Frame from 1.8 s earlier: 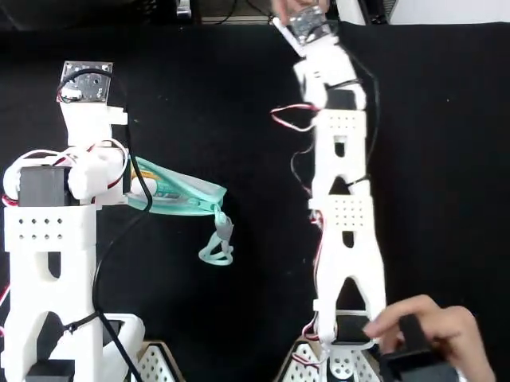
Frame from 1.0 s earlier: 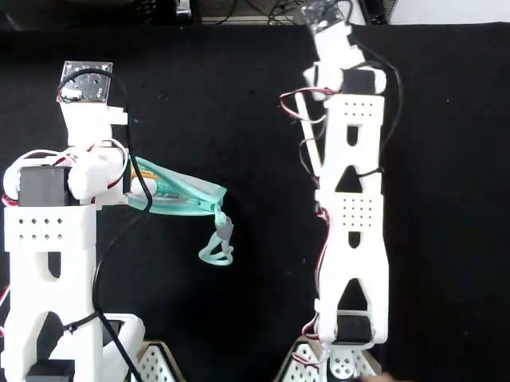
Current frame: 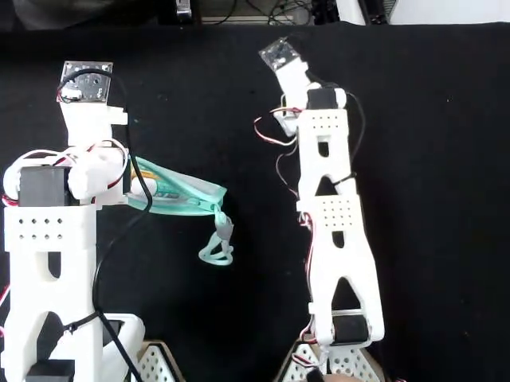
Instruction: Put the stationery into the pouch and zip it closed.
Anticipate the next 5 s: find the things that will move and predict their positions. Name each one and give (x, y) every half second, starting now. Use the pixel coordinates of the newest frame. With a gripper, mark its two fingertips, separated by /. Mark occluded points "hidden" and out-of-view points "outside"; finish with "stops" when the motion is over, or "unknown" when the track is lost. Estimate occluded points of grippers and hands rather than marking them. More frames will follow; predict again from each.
white pen: hidden hidden (328, 140) (322, 158) (312, 146) (320, 144) (335, 123) (329, 100) (246, 197) (174, 195) (157, 191)
right gripper: (291, 134)/(316, 123) (308, 130)/(330, 119) (311, 131)/(331, 123) (303, 146)/(316, 137) (297, 137)/(306, 131) (304, 131)/(313, 125) (315, 94)/(326, 88) (301, 68)/(316, 58) (205, 176)/(222, 154) (125, 190)/(138, 167) (105, 187)/(118, 165)

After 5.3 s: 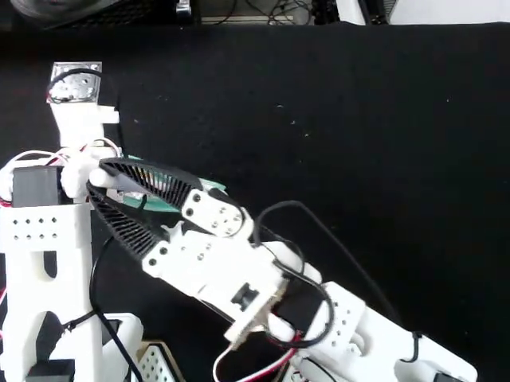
mesh zipper pouch with teal trim: (152, 185) (150, 182) (150, 182) (150, 182) (150, 182) (150, 182) (149, 181) (156, 168) (165, 172) (175, 182) (178, 191)
white pen: (141, 187) (155, 187) (166, 189) (164, 189) (164, 189) (165, 188) (165, 187) (171, 178) (173, 183) hidden hidden
orange pen: hidden hidden (150, 174) (150, 174) (150, 174) (150, 174) (150, 173) (164, 167) (171, 173) hidden hidden
left gripper: (108, 157)/(113, 158) (104, 157)/(109, 158) (104, 157)/(109, 158) (104, 157)/(109, 158) (104, 157)/(109, 158) (104, 157)/(109, 158) (104, 157)/(109, 158) (94, 136)/(140, 140) (28, 147)/(87, 137) (70, 142)/(131, 134) (95, 171)/(159, 174)
right gripper: (87, 183)/(100, 162) (110, 179)/(123, 158) (126, 191)/(159, 133) (188, 214)/(218, 167) (203, 214)/(221, 185) (215, 204)/(223, 188) (220, 195)/(226, 177) (189, 176)/(195, 157) (175, 157)/(180, 139) (177, 155)/(183, 140) (175, 151)/(181, 137)

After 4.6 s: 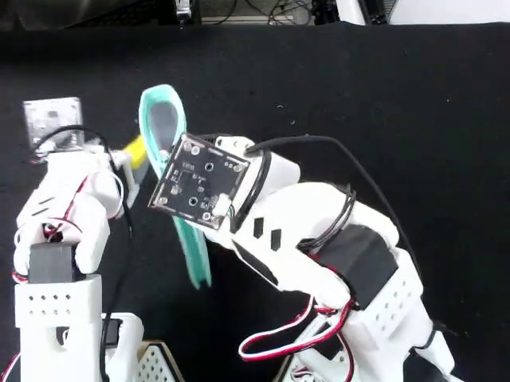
mesh zipper pouch with teal trim: (177, 185) (178, 192) (178, 196) (178, 193) (178, 195) (175, 186) (172, 182) (185, 160) (177, 168) (175, 185) (175, 193)
white pen: hidden hidden hidden hidden hidden (183, 192) (181, 186) (192, 162) (183, 172) (181, 193) hidden
orange pen: hidden hidden hidden hidden hidden hidden hidden (178, 172) (168, 190) hidden hidden
teal and white marker: hidden hidden hidden hidden hidden hidden hidden (206, 162) (193, 178) hidden hidden
left gripper: (84, 139)/(146, 134) (98, 178)/(162, 184) (137, 196)/(199, 219) (129, 186)/(193, 203) (140, 170)/(198, 196) (147, 172)/(158, 176) (143, 181)/(154, 185) (142, 187)/(149, 188) (138, 182)/(169, 188) (137, 175)/(181, 186) (138, 167)/(178, 180)
right gripper: (178, 156)/(184, 141) (175, 150)/(181, 136) (173, 148)/(179, 134) (187, 142)/(193, 129) (192, 144)/(198, 131) (190, 142)/(197, 128) (187, 125)/(193, 112) (208, 98)/(215, 85) (201, 113)/(208, 100) (188, 141)/(194, 127) (179, 158)/(185, 144)

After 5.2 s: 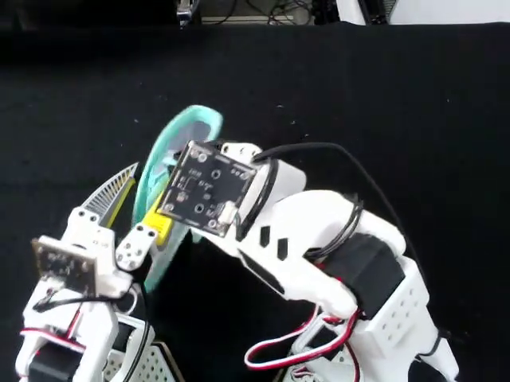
mesh zipper pouch with teal trim: (173, 195) (171, 199) (171, 200) (172, 200) (171, 200) (168, 199) (170, 200) (172, 199) (176, 196) (179, 194) (183, 192)
left gripper: (139, 162)/(177, 177) (146, 166)/(180, 182) (148, 173)/(175, 186) (151, 180)/(169, 190) (150, 184)/(164, 191) (147, 183)/(162, 189) (147, 184)/(162, 190) (150, 184)/(164, 189) (154, 184)/(168, 186) (157, 185)/(170, 186) (161, 186)/(174, 188)
right gripper: (175, 164)/(180, 150) (173, 165)/(178, 151) (172, 165)/(177, 151) (170, 165)/(176, 151) (167, 169)/(179, 146) (162, 178)/(183, 138) (160, 176)/(174, 147) (170, 166)/(178, 153) (180, 160)/(187, 146) (184, 157)/(192, 144) (195, 154)/(203, 140)

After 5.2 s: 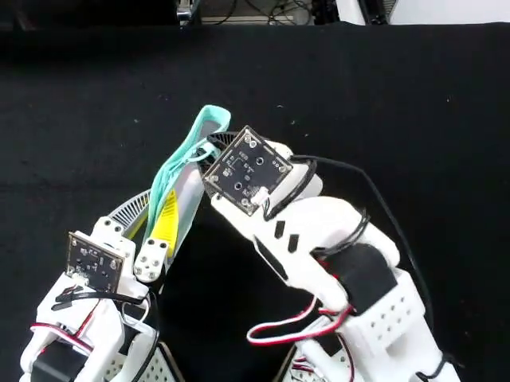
mesh zipper pouch with teal trim: (184, 192) (184, 191) (185, 189) (187, 185) (189, 181) (188, 182) (162, 179) (173, 167) (191, 159) (200, 181) (209, 203)
white pen: (187, 197) (188, 196) (189, 195) (189, 194) (189, 193) (188, 194) (164, 188) hidden hidden hidden (236, 205)
orange pen: hidden hidden hidden hidden hidden hidden (158, 211) hidden hidden hidden (190, 216)
red and black pen: hidden hidden hidden hidden hidden hidden (163, 221) hidden hidden hidden (196, 224)
teal and white marker: hidden hidden hidden hidden hidden hidden (168, 189) hidden hidden hidden (219, 208)
left gripper: (162, 187)/(175, 189) (164, 185)/(176, 188) (165, 184)/(176, 188) (164, 186)/(176, 189) (163, 187)/(175, 190) (161, 188)/(174, 191) (132, 170)/(144, 171) (162, 148)/(173, 151) (188, 141)/(197, 145) (130, 189)/(140, 191) (73, 237)/(82, 237)
right gripper: (199, 153)/(208, 138) (205, 142)/(214, 127) (213, 129)/(222, 114) (226, 112)/(234, 100) (239, 95)/(245, 85) (242, 115)/(258, 91) (269, 170)/(307, 127) (304, 210)/(331, 184) (332, 237)/(343, 233) (331, 236)/(341, 234) (330, 236)/(338, 234)

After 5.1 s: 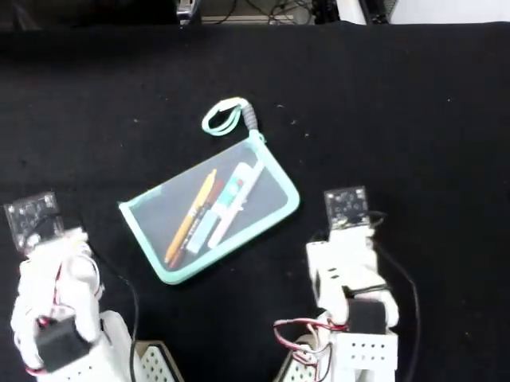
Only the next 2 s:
left gripper: (61, 247)/(71, 246) (79, 256)/(85, 255) (106, 255)/(112, 255) (117, 253)/(123, 254) (119, 253)/(124, 254)
right gripper: (330, 236)/(338, 234) (327, 244)/(333, 242) stops

